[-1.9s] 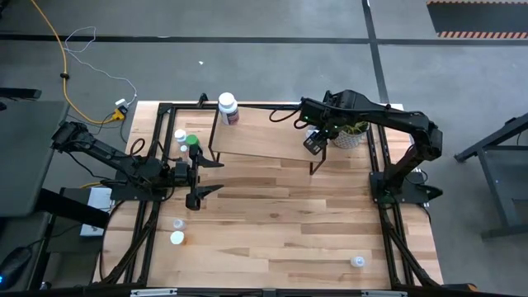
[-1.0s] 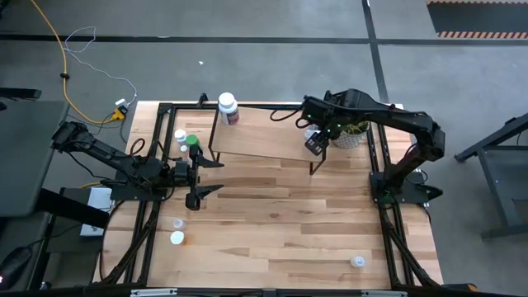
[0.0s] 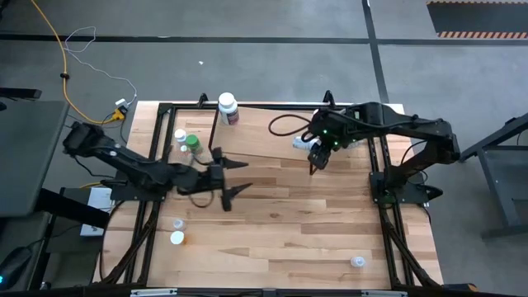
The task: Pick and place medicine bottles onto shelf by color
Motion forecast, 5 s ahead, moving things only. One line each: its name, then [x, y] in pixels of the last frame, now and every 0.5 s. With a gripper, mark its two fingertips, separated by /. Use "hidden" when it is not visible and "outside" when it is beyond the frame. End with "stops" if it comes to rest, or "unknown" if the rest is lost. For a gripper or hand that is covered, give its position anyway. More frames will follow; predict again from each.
robot's left gripper: [250, 165]/[254, 182] [280, 151]/[281, 155] [294, 142]/[294, 142] [296, 140]/[296, 140] [298, 142]/[298, 142] [295, 143]/[295, 143] [277, 158]/[277, 158] [244, 175]/[244, 175] [232, 186]/[232, 186] stops
robot's right gripper: [312, 151]/[318, 143] [312, 148]/[317, 139] [313, 149]/[319, 140] [313, 150]/[319, 141] [311, 148]/[317, 139] [309, 145]/[315, 136] [314, 138]/[321, 130] stops

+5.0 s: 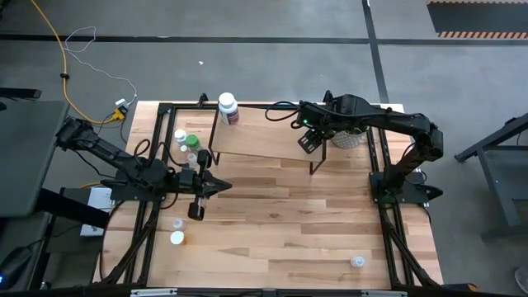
robot's left gripper: [232, 186]/[232, 186] [232, 186]/[232, 186] [228, 183]/[228, 183] [221, 177]/[221, 177] [213, 174]/[213, 174] [213, 175]/[213, 175] [215, 165]/[216, 177] [199, 139]/[210, 150] [197, 133]/[203, 136] [203, 139]/[203, 139] [216, 143]/[216, 143]
robot's right gripper: [313, 138]/[321, 131] [311, 141]/[323, 130] [319, 145]/[330, 132] [314, 185]/[319, 171] [305, 182]/[308, 166] [304, 176]/[308, 160] stops

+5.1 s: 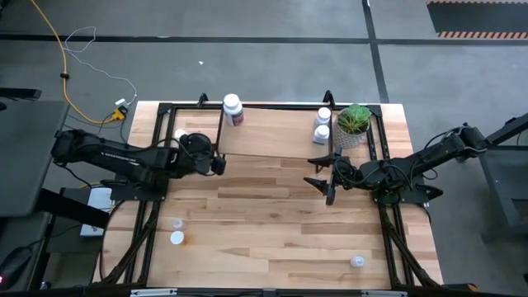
green-capped bottle: hidden hidden hidden hidden [194, 144] [194, 145] [194, 146] [195, 145] hidden [214, 134] hidden
robot's left gripper: [218, 145]/[218, 145] [218, 140]/[218, 140] [203, 132]/[210, 137] [189, 126]/[202, 135] [186, 131]/[199, 139] [189, 136]/[202, 144] [190, 138]/[201, 144] [193, 139]/[200, 144] [185, 118]/[194, 124] [201, 121]/[209, 128] [231, 127]/[237, 136]

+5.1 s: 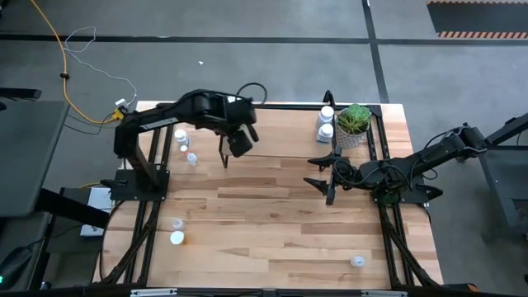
robot's left gripper: [234, 125]/[240, 135] [234, 123]/[237, 134] [237, 122]/[238, 133] [237, 121]/[238, 132] [235, 117]/[238, 134] [236, 110]/[240, 128] [238, 111]/[245, 130] [225, 122]/[234, 145] [222, 140]/[227, 161] [231, 161]/[226, 179] [225, 163]/[222, 181]

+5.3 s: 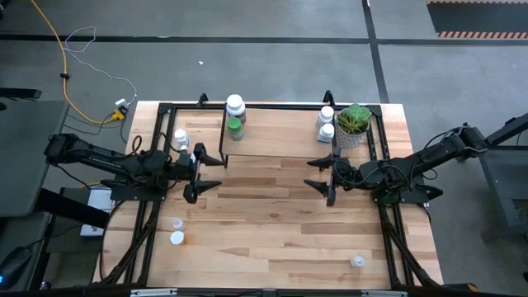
small white bottle: [357, 262] [357, 262] hidden hidden hidden hidden hidden [299, 229] hidden hidden hidden
robot's right gripper: [304, 180]/[307, 164] [309, 212]/[309, 196] [348, 258]/[360, 245] [353, 269]/[365, 257] [355, 266]/[367, 254] [359, 265]/[365, 259] [336, 270]/[340, 265] [306, 216]/[309, 210] [318, 162]/[324, 158] [320, 152]/[326, 150] [323, 155]/[330, 152]

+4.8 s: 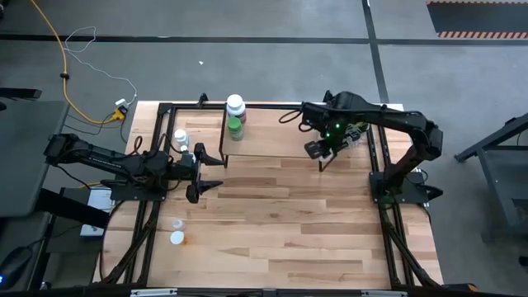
robot's right gripper: [325, 158]/[331, 155] [324, 151]/[330, 148] [325, 147]/[332, 144] [326, 146]/[332, 143] [325, 148]/[332, 145] [324, 148]/[333, 144] [329, 153]/[337, 147] [324, 187]/[328, 180] [309, 175]/[312, 167] [308, 171]/[311, 164] [303, 191]/[303, 181]

